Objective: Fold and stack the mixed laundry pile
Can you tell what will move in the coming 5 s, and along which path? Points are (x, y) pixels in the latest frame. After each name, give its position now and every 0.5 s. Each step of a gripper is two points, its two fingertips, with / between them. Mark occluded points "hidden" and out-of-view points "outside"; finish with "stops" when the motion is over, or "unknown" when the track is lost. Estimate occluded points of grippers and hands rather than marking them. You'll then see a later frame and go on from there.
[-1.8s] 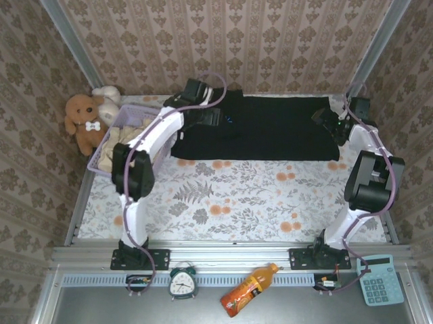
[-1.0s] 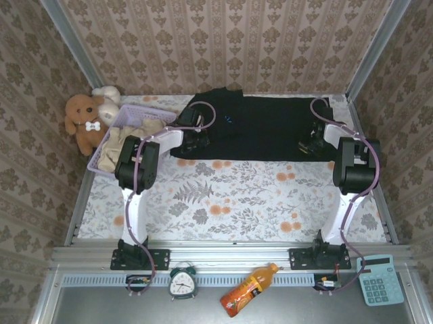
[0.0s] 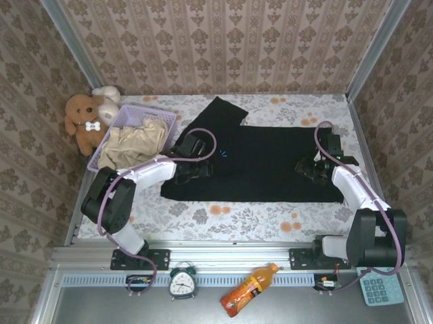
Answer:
robot's left gripper: (200, 173)/(208, 172) (212, 175)/(220, 174) (231, 156)/(239, 155) (216, 168)/(223, 167) (210, 172)/(215, 171) (213, 170)/(213, 170) (211, 167)/(213, 168) (208, 167)/(215, 168) (210, 167)/(218, 167) (210, 169)/(215, 170) (213, 166)/(214, 166)
robot's right gripper: (300, 170)/(307, 175) (298, 169)/(305, 174) (295, 170)/(302, 175) (293, 171)/(300, 176) (292, 173)/(299, 178) stops

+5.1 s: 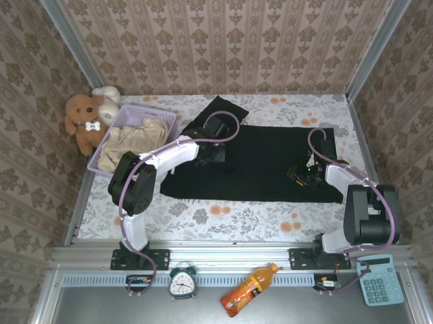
black T-shirt: (250, 161) (250, 161) (249, 164) (247, 170) (245, 176) stops
robot's left gripper: (216, 157)/(216, 157) (221, 127)/(242, 126) (200, 172)/(200, 172) (195, 195)/(196, 195) (195, 147)/(211, 146) (198, 101)/(210, 99) (200, 111)/(211, 108) (203, 116)/(210, 113) (207, 116)/(207, 115) (219, 105)/(219, 105) (216, 108)/(217, 108)
robot's right gripper: (290, 176)/(297, 181) (290, 174)/(297, 179) (290, 178)/(296, 181) (294, 198)/(299, 201) (285, 159)/(304, 171) (300, 142)/(317, 155) (300, 142)/(318, 155) (301, 140)/(318, 154) (306, 139)/(322, 155) (321, 135)/(336, 147) (322, 139)/(332, 146)

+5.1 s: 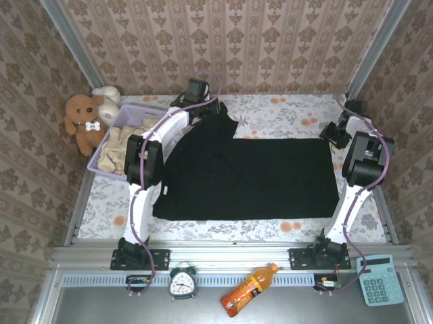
black T-shirt: (245, 176) (245, 176) (245, 177) (246, 185) (245, 191) (246, 191) (248, 187) (252, 178) stops
robot's left gripper: (217, 108)/(217, 108) (217, 109)/(217, 109) (208, 110)/(208, 110) (184, 146)/(185, 146) (168, 168)/(189, 165) (207, 163)/(209, 163) (205, 178)/(207, 177) (202, 150)/(215, 147) (188, 160)/(203, 160) (190, 170)/(193, 170) (193, 162)/(194, 162)
robot's right gripper: (323, 138)/(332, 145) (325, 140)/(326, 141) (334, 138)/(334, 138) (347, 162)/(348, 163) (338, 167)/(351, 180) (321, 171)/(330, 179) (320, 163)/(328, 172) (325, 140)/(334, 148) (309, 146)/(321, 154) (308, 152)/(320, 160) (306, 152)/(318, 160)

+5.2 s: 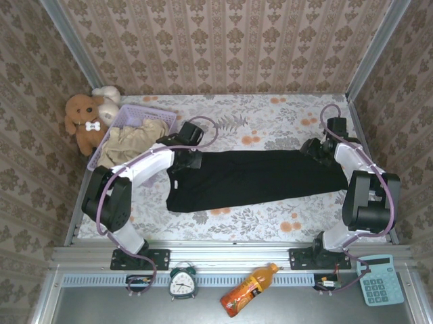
robot's left gripper: (189, 161)/(197, 162) (195, 180)/(197, 180) (186, 177)/(194, 178) (181, 182)/(187, 182) (184, 183)/(187, 183) (188, 179)/(189, 179) (218, 200)/(224, 204) (178, 161)/(196, 160) (171, 160)/(187, 156) (182, 159)/(187, 157) (181, 147)/(181, 147)
robot's right gripper: (304, 152)/(316, 159) (302, 155)/(314, 163) (302, 155)/(314, 163) (301, 155)/(313, 163) (301, 156)/(313, 164) (301, 156)/(313, 164) (301, 158)/(313, 166) (263, 161)/(275, 165) (232, 178)/(244, 180) (234, 189)/(242, 190) (239, 187)/(239, 187)

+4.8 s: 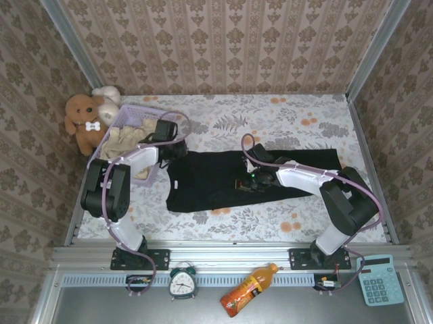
black T-shirt: (252, 178) (252, 178) (252, 178) (255, 176) (257, 176) (255, 180) (257, 181) (257, 171) (248, 160) (246, 158) (245, 158)
robot's left gripper: (182, 151)/(183, 151) (181, 154)/(185, 152) (184, 145)/(184, 145) (202, 173)/(203, 173) (219, 143)/(220, 143) (199, 124)/(202, 122) (207, 159)/(210, 158) (211, 146)/(214, 145) (204, 128)/(211, 125) (222, 139)/(229, 136) (230, 167)/(236, 164)
robot's right gripper: (238, 187)/(238, 188) (243, 188)/(246, 189) (250, 164)/(259, 166) (267, 159)/(274, 161) (257, 175)/(265, 177) (268, 165)/(279, 169) (248, 149)/(252, 150) (242, 139)/(250, 141) (256, 130)/(268, 134) (274, 171)/(288, 174) (281, 177)/(290, 179)

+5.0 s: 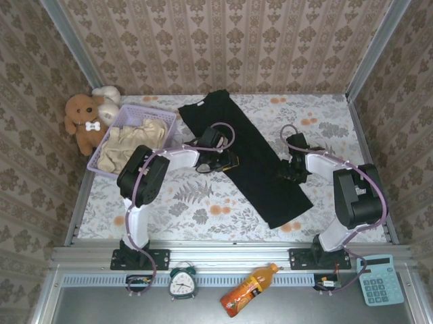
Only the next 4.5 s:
black T-shirt: (245, 158) (223, 161) stops
robot's left gripper: (230, 167)/(236, 165) (201, 166)/(209, 163) (212, 191)/(220, 190) (211, 195)/(218, 194) (210, 195)/(218, 194) (205, 196)/(214, 195) (208, 206)/(217, 205) (207, 206)/(216, 205) (203, 194)/(212, 193) (201, 126)/(208, 124)
robot's right gripper: (281, 177)/(290, 179) (260, 185)/(271, 188) (255, 203)/(263, 204) (263, 203)/(263, 203) (270, 200)/(270, 200) (265, 204)/(272, 206) (264, 212)/(265, 212) (269, 211)/(269, 212) (258, 194)/(270, 195) (230, 154)/(242, 155)

